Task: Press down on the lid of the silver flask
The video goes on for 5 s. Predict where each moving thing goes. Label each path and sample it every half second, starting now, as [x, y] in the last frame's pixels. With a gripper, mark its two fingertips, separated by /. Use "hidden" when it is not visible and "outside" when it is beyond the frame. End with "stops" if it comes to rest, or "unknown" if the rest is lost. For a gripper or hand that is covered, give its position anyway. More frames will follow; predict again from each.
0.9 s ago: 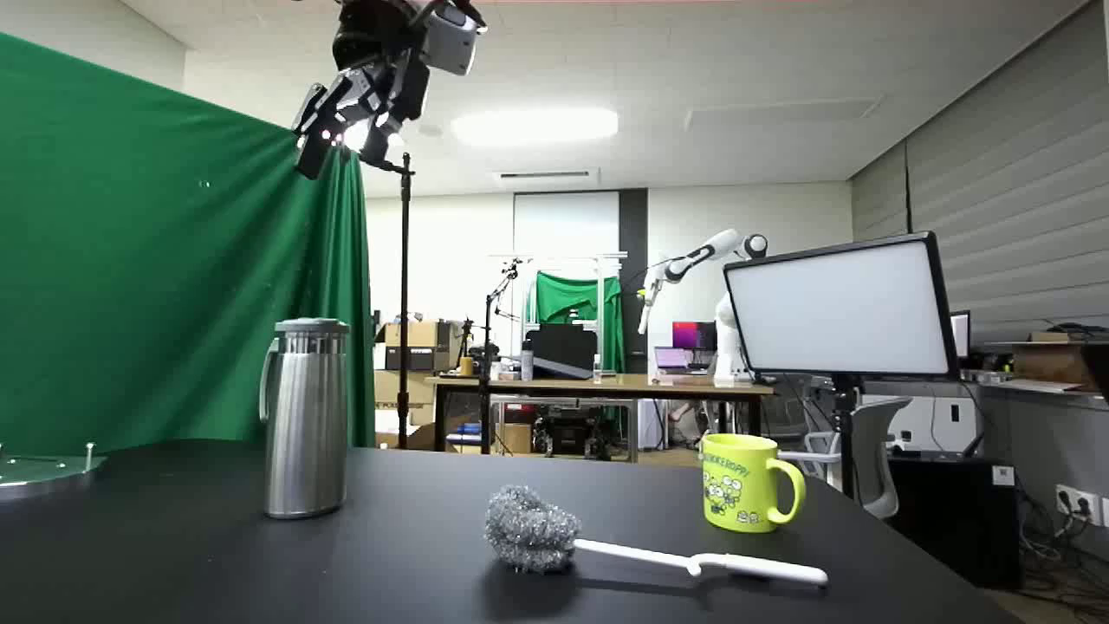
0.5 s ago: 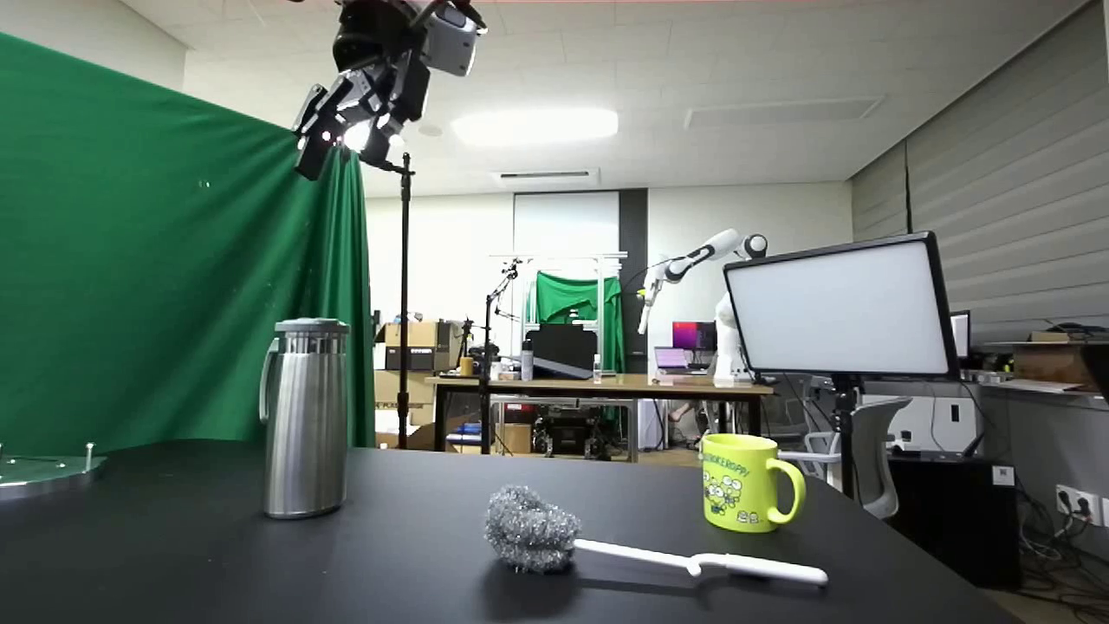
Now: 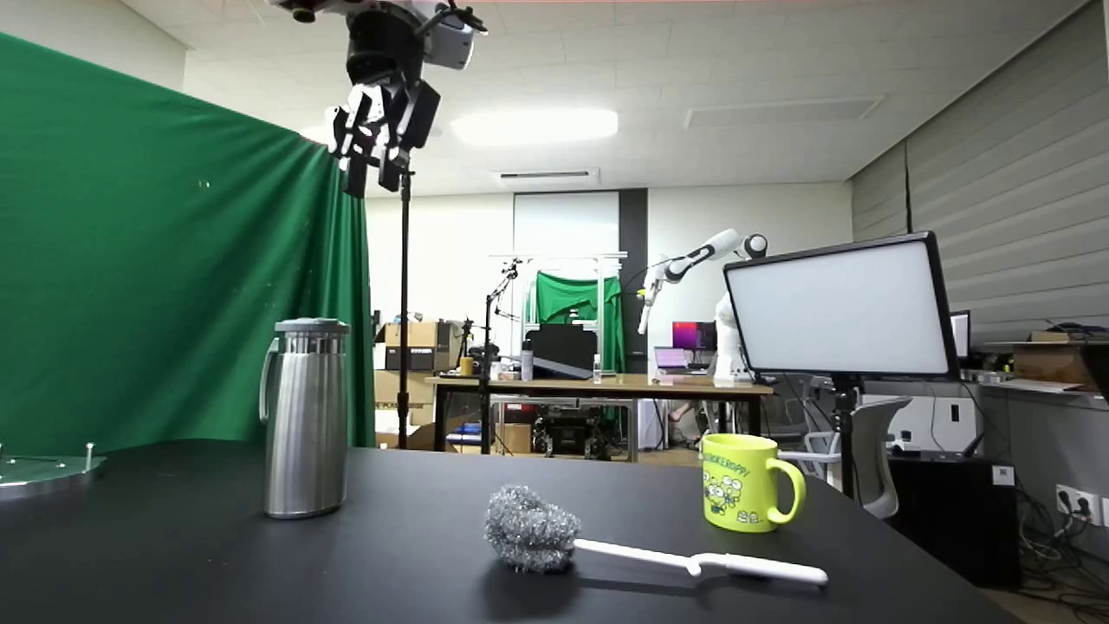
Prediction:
black robot gripper: [353, 194]/[388, 189] [366, 216]/[385, 214] [372, 237]/[379, 237] [344, 247]/[351, 247] [315, 257]/[322, 257] [296, 263]/[303, 263] [295, 265]/[302, 266] [299, 278]/[306, 279] [302, 293]/[309, 293] [304, 306]/[310, 306] [305, 319]/[312, 319]

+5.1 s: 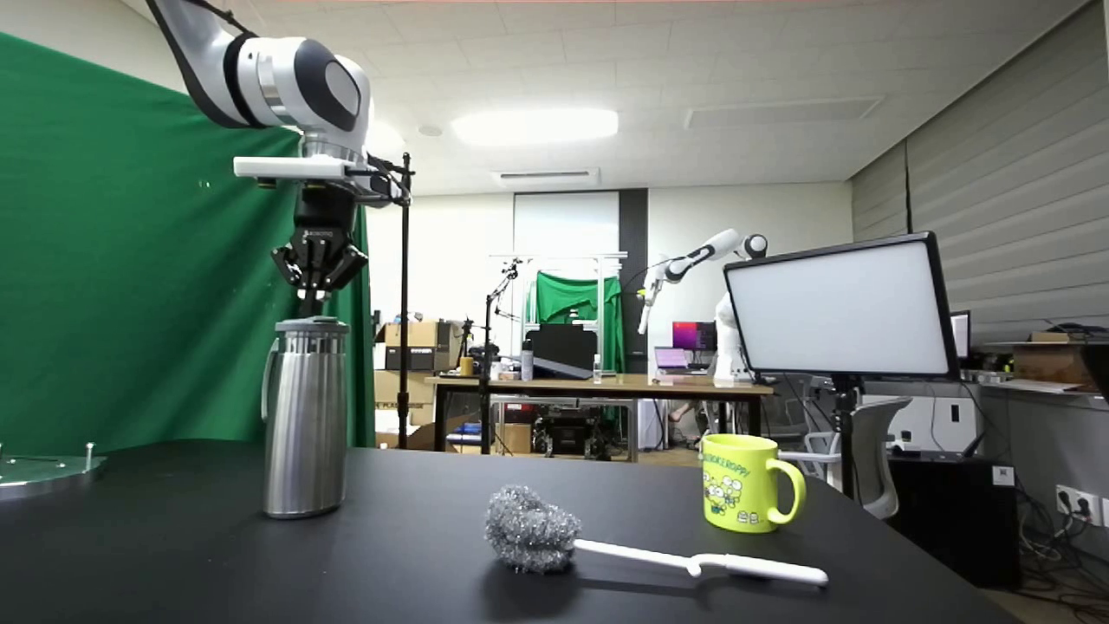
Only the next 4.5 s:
black robot gripper: [305, 321]/[312, 321] [303, 319]/[310, 319] [303, 315]/[310, 315] [305, 321]/[312, 321] [305, 323]/[312, 323] [307, 324]/[314, 324] [308, 317]/[315, 317] [312, 295]/[319, 295] [308, 274]/[329, 276] [300, 269]/[336, 272]

